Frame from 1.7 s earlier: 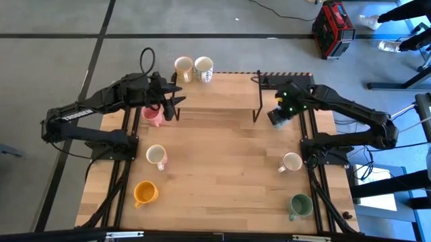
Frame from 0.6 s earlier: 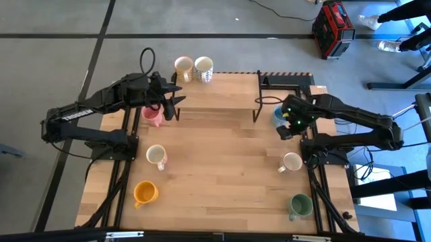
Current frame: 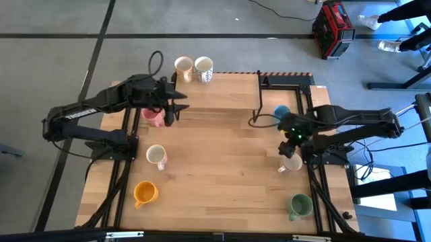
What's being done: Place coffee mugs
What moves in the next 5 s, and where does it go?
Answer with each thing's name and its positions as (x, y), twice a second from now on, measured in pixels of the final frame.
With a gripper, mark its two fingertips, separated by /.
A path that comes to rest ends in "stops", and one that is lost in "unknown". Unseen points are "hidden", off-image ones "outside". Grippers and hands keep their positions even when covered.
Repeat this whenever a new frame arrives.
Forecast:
white mug with dark speckled pattern: (291, 163) (291, 163) (291, 163) (291, 163) (291, 163) hidden (273, 161) (256, 154) (249, 152) stops
robot's left gripper: (187, 99)/(189, 107) (200, 112)/(201, 121) (204, 124)/(205, 132) (204, 124)/(206, 132) (204, 124)/(206, 131) (204, 122)/(206, 129) (204, 122)/(206, 130) (204, 122)/(206, 130) (204, 127)/(206, 134) stops
robot's right gripper: (279, 154)/(285, 148) (281, 146)/(285, 139) (288, 156)/(289, 146) (292, 165)/(292, 155) (292, 175)/(292, 164) (290, 173)/(291, 168) (281, 169)/(281, 168) (262, 160)/(262, 160) (252, 159)/(252, 159) (256, 159)/(256, 159) (257, 159)/(254, 155)

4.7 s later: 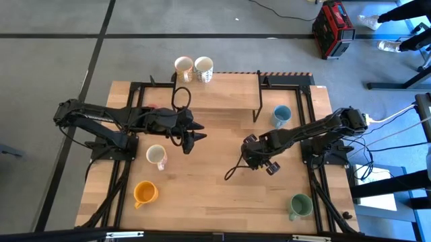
robot's left gripper: (204, 128)/(206, 135) (204, 128)/(206, 135) (204, 129)/(206, 136) (204, 133)/(205, 140) (190, 142)/(189, 150) (183, 140)/(182, 148) (184, 139)/(182, 148) (184, 138)/(183, 146) stops
robot's right gripper: (256, 160)/(255, 158) (259, 157)/(255, 151) (273, 154)/(273, 147) (270, 164)/(274, 160) (260, 168)/(267, 165) (248, 174)/(256, 168) (252, 174)/(258, 170) (251, 171)/(255, 164) (246, 170)/(250, 163) (238, 166)/(243, 160) (236, 160)/(238, 157)

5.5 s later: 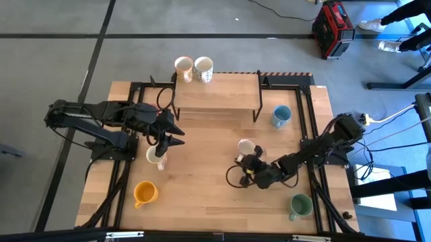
white mug with dark speckled pattern: (246, 149) (236, 145) (231, 109) (227, 88) (224, 78) (222, 70) stops
robot's left gripper: (184, 135)/(184, 143) (178, 137)/(176, 145) (167, 121)/(166, 130) (166, 109)/(167, 118) (165, 104)/(167, 112) stops
robot's right gripper: (234, 163)/(234, 162) (229, 158)/(229, 158) (222, 123)/(222, 123) (219, 93)/(219, 93) (219, 81)/(219, 81) (219, 83)/(219, 83) (219, 83)/(219, 82) (219, 83)/(219, 82) (220, 83)/(220, 82) (219, 87)/(219, 84) (220, 87)/(220, 81)

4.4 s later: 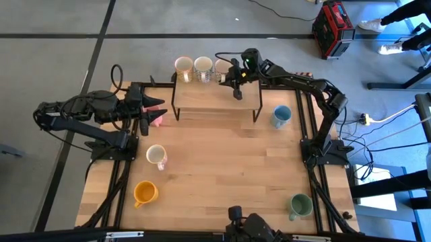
robot's left gripper: (165, 102)/(167, 110) (165, 102)/(167, 110) (165, 102)/(167, 110) (165, 102)/(167, 111) (165, 103)/(167, 111) (165, 124)/(166, 132) (155, 129)/(158, 136) (149, 137)/(153, 143) (151, 145)/(154, 151) (152, 148)/(155, 153) (157, 150)/(158, 152)
robot's right gripper: (219, 85)/(219, 84) (220, 87)/(220, 81) (223, 86)/(224, 81) (227, 85)/(228, 79) (239, 89)/(241, 83) (229, 124)/(230, 117) (218, 142)/(219, 136) (211, 150)/(213, 144) (211, 150)/(213, 144) (211, 148)/(213, 142) (211, 145)/(213, 140)

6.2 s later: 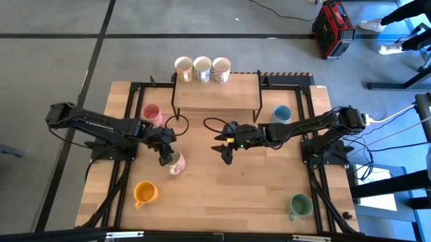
white mug with pink pattern: (174, 161) (181, 155) (187, 151) (190, 149) (191, 147) (192, 145) (192, 145) (192, 146) (197, 142) (207, 128) (227, 94)
robot's left gripper: (173, 151)/(173, 152) (177, 146)/(177, 146) (185, 141)/(185, 142) (187, 140)/(187, 140) (188, 139)/(188, 140) (188, 137)/(188, 138) (188, 137)/(188, 137) (189, 137)/(189, 137) (189, 136)/(190, 139) (181, 128)/(182, 132) (181, 125)/(182, 128)
robot's right gripper: (211, 147)/(215, 139) (205, 158)/(206, 149) (202, 161)/(203, 152) (201, 158)/(202, 149) (201, 163)/(202, 154) (199, 161)/(200, 152) (191, 162)/(193, 153) (189, 162)/(190, 157) (191, 160)/(191, 160) (199, 144)/(199, 144) (223, 105)/(223, 105)

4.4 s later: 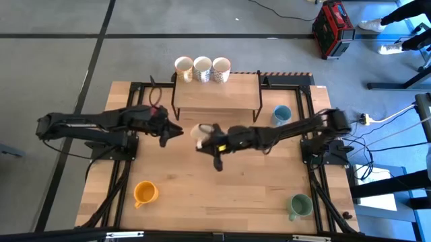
white mug with pink pattern: (203, 136) (225, 97) (237, 81) (246, 69) (244, 69) stops
robot's left gripper: (183, 130)/(184, 133) (181, 126)/(182, 129) (180, 115)/(182, 118) (179, 113)/(181, 116) (178, 109)/(180, 112) stops
robot's right gripper: (196, 149)/(196, 149) (218, 113)/(218, 113) (233, 86)/(233, 86) (243, 80)/(243, 80) (241, 80)/(241, 80) (239, 81)/(239, 81) (239, 82)/(239, 82) (238, 83)/(238, 82) (237, 85)/(237, 80) (240, 86)/(241, 81) (242, 85)/(243, 80)

